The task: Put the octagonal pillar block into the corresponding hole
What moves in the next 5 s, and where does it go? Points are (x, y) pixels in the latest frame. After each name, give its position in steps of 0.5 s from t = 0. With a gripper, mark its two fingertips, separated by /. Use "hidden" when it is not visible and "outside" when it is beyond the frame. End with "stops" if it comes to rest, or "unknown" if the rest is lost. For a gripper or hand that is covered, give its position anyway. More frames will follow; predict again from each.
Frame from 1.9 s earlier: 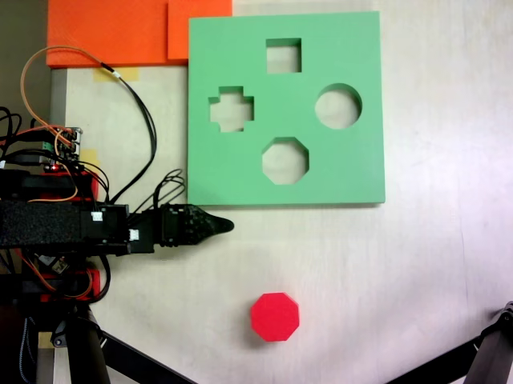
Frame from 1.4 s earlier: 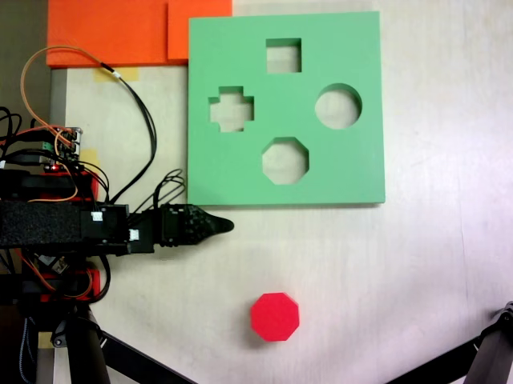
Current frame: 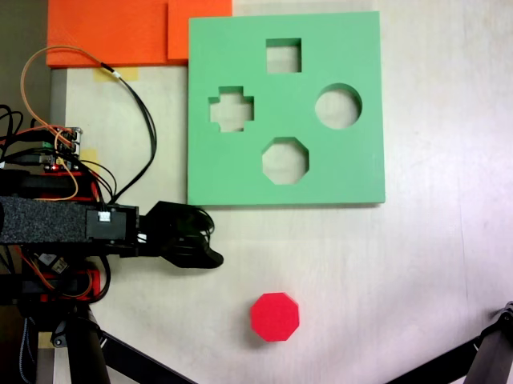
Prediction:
gripper: (226, 246)/(195, 232) (213, 252)/(168, 227) (203, 262)/(137, 222) (224, 222)/(148, 192) (217, 186)/(136, 175) (222, 206)/(144, 187) (226, 288)/(162, 236) (238, 328)/(184, 266) (247, 342)/(194, 277) (281, 325)/(220, 268) (305, 317)/(245, 265)

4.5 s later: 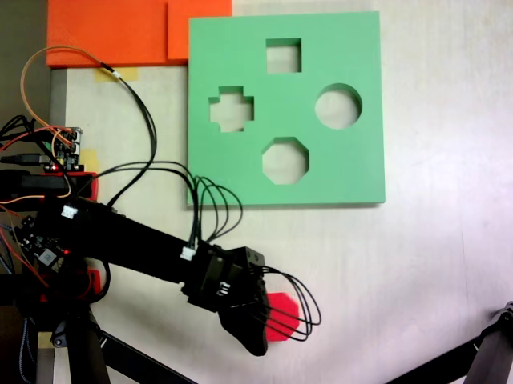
red octagonal block: (275, 317) (275, 317) (275, 317) (275, 317) (275, 317) (275, 317) (275, 314) (274, 310) (272, 307) (271, 298) (270, 260)
gripper: (281, 325)/(220, 268) (305, 317)/(245, 265) (306, 317)/(249, 267) (289, 327)/(237, 274) (287, 324)/(237, 274) (283, 319)/(236, 271) (280, 314)/(237, 271) (272, 307)/(233, 269) (266, 308)/(228, 270) (260, 311)/(218, 269) (271, 254)/(219, 224)

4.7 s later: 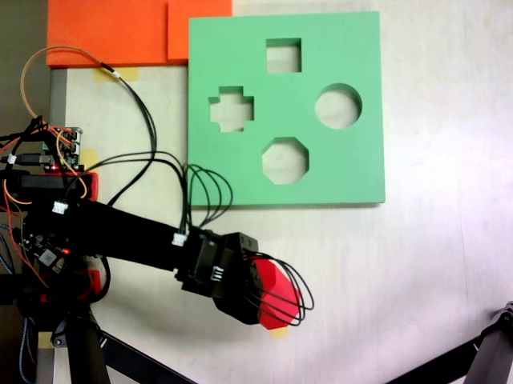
red octagonal block: (271, 292) (270, 238) (269, 185) (270, 162) (271, 161) (278, 156) (290, 150) (290, 144) (287, 148) (282, 154) (283, 154)
gripper: (263, 297)/(217, 258) (274, 224)/(219, 201) (268, 177)/(210, 167) (268, 176)/(210, 166) (270, 176)/(212, 166) (276, 167)/(219, 159) (294, 159)/(237, 151) (295, 151)/(239, 144) (288, 157)/(234, 149) (283, 162)/(229, 153) (283, 161)/(230, 152)

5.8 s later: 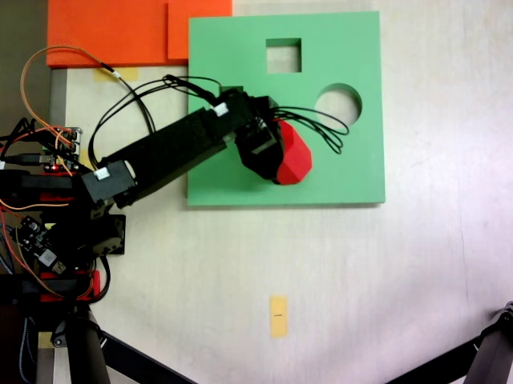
gripper: (291, 164)/(239, 150) (293, 163)/(241, 149) (290, 156)/(238, 144) (290, 159)/(239, 146) (297, 170)/(246, 155) (318, 178)/(246, 155) (315, 166)/(232, 146) (261, 176)/(172, 167) (239, 233)/(176, 219) (249, 239)/(191, 232) (231, 237)/(187, 235)

